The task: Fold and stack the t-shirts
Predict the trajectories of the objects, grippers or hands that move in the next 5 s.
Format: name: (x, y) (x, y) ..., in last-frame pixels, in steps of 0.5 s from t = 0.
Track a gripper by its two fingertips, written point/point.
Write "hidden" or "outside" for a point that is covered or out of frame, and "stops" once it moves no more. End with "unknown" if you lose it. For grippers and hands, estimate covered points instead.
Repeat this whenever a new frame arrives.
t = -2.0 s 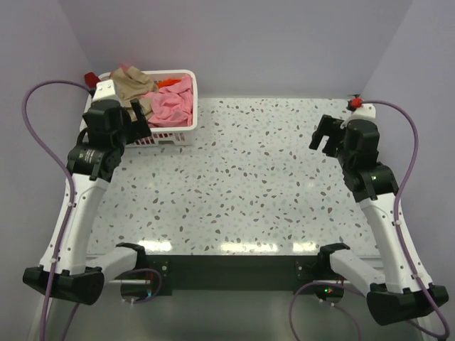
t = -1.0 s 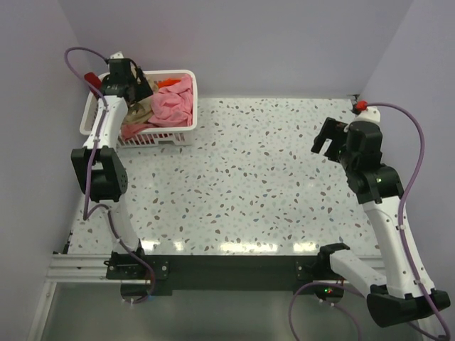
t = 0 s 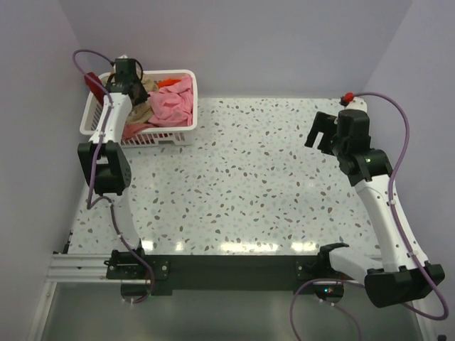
tan t-shirt: (132, 97) (156, 82) (179, 118) (210, 179) (214, 182) (214, 182) (214, 182) (215, 182) (213, 180) (210, 177) (208, 176)
robot's left gripper: (143, 99)/(143, 99) (139, 21)/(139, 21) (152, 15)/(152, 15) (216, 134)/(230, 133) (178, 172)/(200, 169) (160, 208)/(181, 203) (163, 211)/(179, 207) (172, 205)/(177, 204) (173, 183)/(173, 183) (159, 171)/(159, 171) (153, 172)/(153, 172)
robot's right gripper: (309, 136)/(335, 142) (305, 130)/(330, 135) (300, 127)/(325, 132) (291, 143)/(313, 146) (259, 174)/(278, 172) (244, 185)/(262, 181) (244, 185)/(262, 181) (243, 184)/(261, 181) (240, 190)/(257, 186) (234, 198)/(248, 194) (235, 192)/(235, 192)

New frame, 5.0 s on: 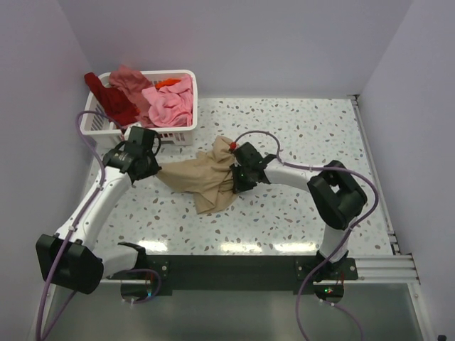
tan t-shirt: (208, 175) (222, 172) (239, 166) (236, 169) (232, 171) (235, 169) (239, 166) (242, 164) (235, 157) (235, 177) (250, 189)
robot's left gripper: (152, 171)/(152, 171) (136, 148)/(136, 148) (141, 125)/(141, 125) (153, 156)/(153, 156) (154, 159)/(154, 159) (154, 159)/(154, 159) (154, 159)/(154, 159) (155, 147)/(155, 147) (126, 108)/(126, 108) (77, 120)/(77, 120) (154, 89)/(154, 89)
robot's right gripper: (235, 191)/(235, 191) (288, 140)/(288, 140) (296, 129)/(312, 130) (287, 178)/(304, 179) (272, 171)/(288, 175) (273, 170)/(286, 173) (281, 172)/(281, 172) (313, 146)/(313, 146) (361, 110)/(361, 110) (437, 131)/(437, 131) (373, 119)/(373, 119)

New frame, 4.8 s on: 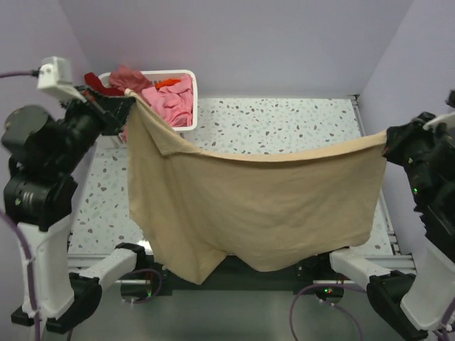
tan t-shirt: (246, 198) (253, 170) (248, 139) (256, 167) (271, 198) (279, 177) (282, 170) (282, 170) (281, 169) (279, 168) (277, 168)
robot's left gripper: (134, 96)/(134, 96) (161, 69)/(161, 69) (130, 50)/(130, 50) (90, 42)/(90, 42) (242, 72)/(242, 72) (229, 97)/(250, 100) (212, 125)/(234, 129) (219, 159)/(240, 161) (218, 168)/(239, 170) (208, 158)/(229, 158) (206, 158)/(227, 158)
robot's right gripper: (391, 125)/(391, 125) (365, 95)/(365, 95) (428, 93)/(428, 93) outside (389, 116)/(389, 116) (359, 121)/(386, 126) (328, 148)/(353, 155) (311, 171)/(334, 179) (305, 176)/(328, 184) (303, 179)/(326, 186) (301, 186)/(324, 194)

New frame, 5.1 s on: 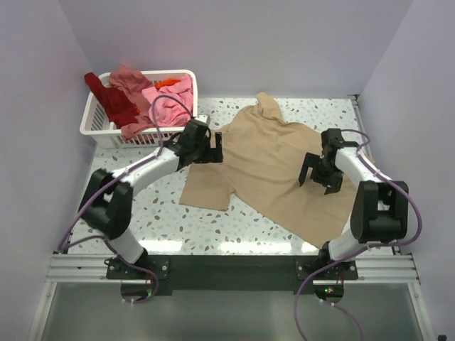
robot's left gripper: (199, 158)/(222, 157) (168, 194)/(189, 193) (167, 200)/(186, 199) (171, 200)/(188, 199) (181, 198)/(182, 198) (176, 182)/(176, 182) (166, 180)/(166, 180) (165, 180)/(165, 180) (169, 182)/(169, 182) (171, 180)/(171, 180) (172, 177)/(172, 177)
robot's right gripper: (301, 185)/(324, 193) (302, 184)/(326, 194) (304, 193)/(327, 205) (303, 194)/(325, 207) (303, 194)/(324, 209) (299, 201)/(321, 214) (287, 205)/(310, 215) (290, 216)/(312, 227) (293, 235)/(313, 245) (291, 238)/(307, 252) (291, 243)/(306, 256)

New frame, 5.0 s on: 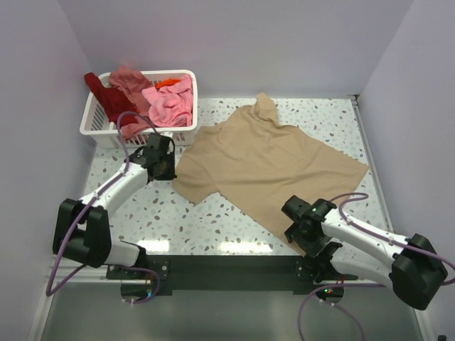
tan t-shirt: (271, 170) (272, 170) (272, 169) (275, 166) (277, 163) (279, 160) stops
robot's left gripper: (172, 176)/(172, 176) (172, 174)/(172, 174) (174, 169)/(174, 169) (188, 148)/(188, 148) (203, 123)/(203, 123) (223, 120)/(223, 120) (226, 116)/(226, 116) (228, 113)/(240, 111) (218, 132)/(233, 130) (216, 139)/(231, 137) (215, 133)/(230, 131)
robot's right gripper: (291, 243)/(305, 256) (297, 251)/(298, 252) (294, 239)/(294, 239) (300, 234)/(300, 234) (303, 217)/(303, 217) (308, 210)/(309, 210) (319, 217)/(320, 217) (318, 213)/(335, 222) (317, 201)/(341, 215) (313, 214)/(336, 227) (326, 210)/(327, 210)

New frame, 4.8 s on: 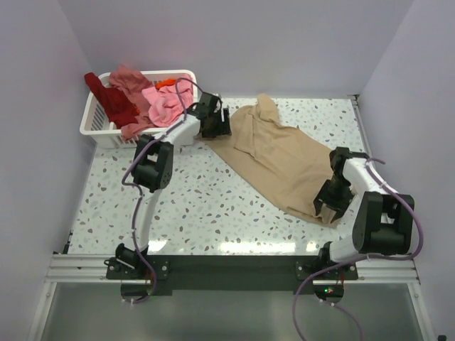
robot's left gripper: (215, 136)/(230, 134) (213, 130)/(228, 127) (211, 129)/(226, 127) (210, 130)/(226, 127) (210, 130)/(226, 127) (210, 130)/(226, 127) (210, 130)/(226, 127) (210, 130)/(226, 127) (210, 129)/(226, 127) (227, 134)/(244, 133) (234, 139)/(250, 137)
robot's right gripper: (318, 215)/(331, 221) (329, 202)/(329, 202) (330, 178)/(346, 184) (323, 208)/(332, 212) (321, 213)/(329, 217) (324, 218)/(324, 218) (325, 220)/(325, 220) (321, 226)/(322, 226) (311, 225)/(323, 230) (307, 221)/(317, 226) (310, 223)/(318, 227)

